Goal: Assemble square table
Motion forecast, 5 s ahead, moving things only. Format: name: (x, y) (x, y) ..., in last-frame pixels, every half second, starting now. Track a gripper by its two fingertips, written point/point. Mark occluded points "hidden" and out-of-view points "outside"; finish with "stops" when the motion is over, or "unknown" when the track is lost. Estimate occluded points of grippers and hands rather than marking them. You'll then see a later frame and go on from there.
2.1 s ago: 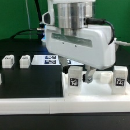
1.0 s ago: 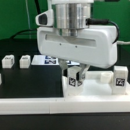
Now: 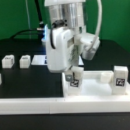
gripper: (74, 75)/(71, 80) (75, 75)/(70, 79) (78, 71)/(78, 80) (73, 71)/(85, 80) (63, 76)/(86, 81) (70, 77)/(78, 80) (69, 76)/(73, 81) (75, 76)/(73, 81) (75, 76)/(72, 81) (84, 65)/(78, 74) (86, 60)/(81, 68)

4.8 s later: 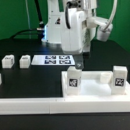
white square tabletop: (94, 88) (94, 88) (94, 88) (94, 88) (94, 88) (94, 88) (94, 88) (94, 88) (94, 88) (92, 88) (90, 87)
white table leg: (74, 81) (74, 81) (74, 81) (74, 81) (74, 81) (74, 81) (74, 81) (74, 81) (74, 81) (72, 81) (71, 81)
white table leg: (119, 81) (119, 81) (119, 81) (119, 81) (119, 81) (119, 81) (119, 81) (119, 81) (119, 81) (117, 80) (115, 79)
gripper: (86, 59)/(81, 68) (84, 60)/(81, 69) (80, 61)/(88, 68) (72, 64)/(92, 68) (68, 64)/(93, 66) (54, 73)/(78, 72) (49, 80)/(72, 78) (50, 86)/(73, 84) (52, 87)/(70, 86) (60, 86)/(62, 86) (60, 86)/(62, 86)

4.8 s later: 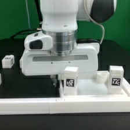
white square tabletop: (91, 88) (88, 86) (82, 84) (72, 81) (63, 79) (56, 78) (55, 78) (56, 79) (56, 81) (56, 83) (64, 85)
white table leg: (71, 81) (70, 80) (70, 78) (72, 76) (73, 74) (73, 71) (74, 69) hidden hidden (83, 67) (83, 68)
white table leg: (116, 80) (113, 78) (108, 74) (98, 68) (88, 63) (77, 61) hidden (62, 62) (56, 62) (48, 63) (47, 65)
gripper: (60, 86)/(62, 86) (59, 86)/(61, 85) (54, 85)/(55, 85) (51, 86)/(53, 86) (49, 86)/(50, 86) (49, 87)/(49, 86) (55, 88)/(54, 87) (72, 88)/(71, 87) (72, 88)/(70, 87) (81, 88)/(79, 87) (94, 86)/(92, 86)

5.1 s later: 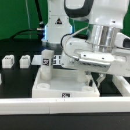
white square tabletop: (65, 85) (74, 83) (81, 82) (86, 83) (88, 85) (86, 87) (86, 87) (85, 87) stops
white table leg: (83, 68) (92, 67) (100, 67) (102, 67) (101, 68) (100, 68) (100, 68) stops
white table leg: (47, 65) (57, 62) (65, 60) (68, 61) (66, 64) (63, 68) (63, 68) stops
gripper: (94, 87)/(92, 86) (92, 87)/(90, 87) (114, 85)/(112, 84) (113, 86)/(110, 85) (114, 88)/(112, 87) (113, 88)/(109, 87) (113, 89)/(92, 85) (113, 90)/(91, 85) (110, 67)/(87, 59) (75, 53)/(52, 44) (75, 53)/(55, 46)

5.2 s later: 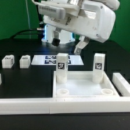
gripper: (73, 53)/(56, 46) (52, 43)/(48, 40) (46, 40)/(50, 39) (35, 43)/(46, 42) (18, 46)/(38, 45) (18, 46)/(40, 46) (8, 51)/(29, 50) (12, 52)/(33, 50) (14, 52)/(33, 51) (17, 54)/(35, 53) (15, 57)/(33, 56)

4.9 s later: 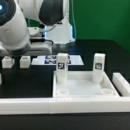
white table leg: (25, 62) (25, 62) (26, 62) (27, 62) (28, 61) (27, 50) (27, 38) (30, 31) (35, 30) (60, 30) (73, 33)
gripper: (15, 57)/(33, 56) (16, 57)/(34, 56) (19, 61)/(36, 60) (23, 61)/(33, 60) (24, 60)/(31, 60) (22, 48)/(30, 47) (22, 42)/(31, 41) (25, 28)/(36, 27) (24, 26)/(35, 26) (59, 27)/(71, 26) (62, 22)/(74, 23)

